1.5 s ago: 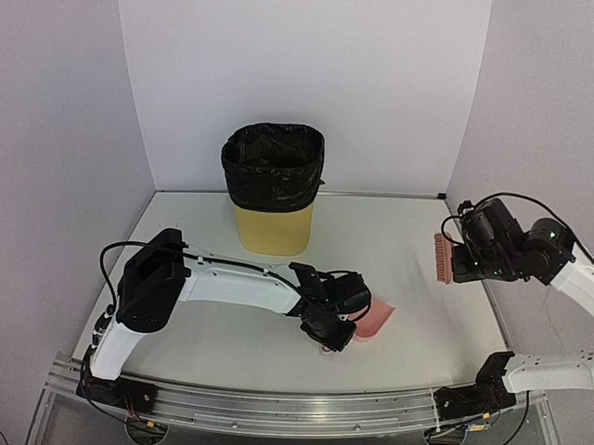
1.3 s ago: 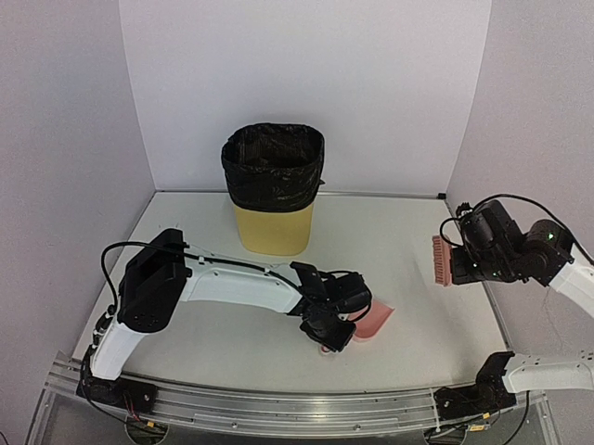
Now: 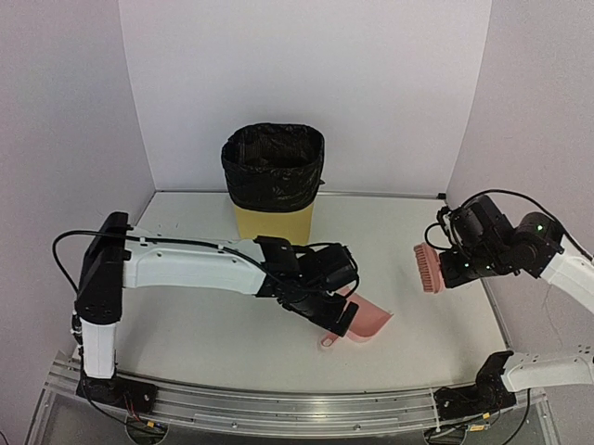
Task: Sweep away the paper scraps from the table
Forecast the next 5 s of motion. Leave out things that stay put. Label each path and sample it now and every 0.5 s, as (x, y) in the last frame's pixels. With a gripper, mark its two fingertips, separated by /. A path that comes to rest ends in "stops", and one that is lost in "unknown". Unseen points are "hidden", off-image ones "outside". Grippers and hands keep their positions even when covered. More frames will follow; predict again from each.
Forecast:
pink hand brush: (435, 268) (407, 275) (380, 283) (373, 294) (366, 301) (365, 305) (365, 307) stops
robot's left gripper: (308, 306)/(347, 323) (210, 299)/(254, 297) (181, 297)/(222, 284) (183, 299)/(226, 289) (185, 300)/(227, 291) (189, 300)/(233, 292) (191, 300)/(234, 293) (191, 300)/(234, 293) (191, 301)/(234, 294) (190, 294)/(231, 283) (173, 292)/(210, 276)
robot's right gripper: (444, 267)/(445, 266) (398, 268)/(399, 267) (385, 276)/(386, 275) (377, 290)/(377, 289) (368, 297)/(369, 296) (362, 308)/(365, 303) (355, 321)/(363, 311) (352, 335)/(363, 322) (341, 346)/(365, 319) (382, 273)/(418, 262) (451, 271)/(485, 280)

